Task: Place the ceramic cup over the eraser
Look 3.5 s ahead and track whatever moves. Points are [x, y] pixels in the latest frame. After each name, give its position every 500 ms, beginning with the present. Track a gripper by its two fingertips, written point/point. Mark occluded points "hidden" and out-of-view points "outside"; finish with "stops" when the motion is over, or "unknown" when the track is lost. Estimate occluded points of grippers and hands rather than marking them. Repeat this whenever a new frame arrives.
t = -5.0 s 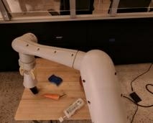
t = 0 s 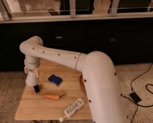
robot's right gripper: [34, 77]/[31, 75] [34, 76]/[31, 75] [34, 76]/[31, 75] [35, 76]/[31, 75] [35, 76]/[31, 74] [34, 77]/[31, 76] [38, 78]/[29, 77] [41, 79]/[24, 76]

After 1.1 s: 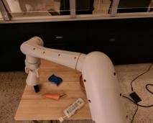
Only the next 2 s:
robot's right gripper: [34, 76]/[31, 75] [35, 76]/[31, 75] [35, 76]/[31, 74] [35, 77]/[31, 77] [39, 79]/[28, 77]

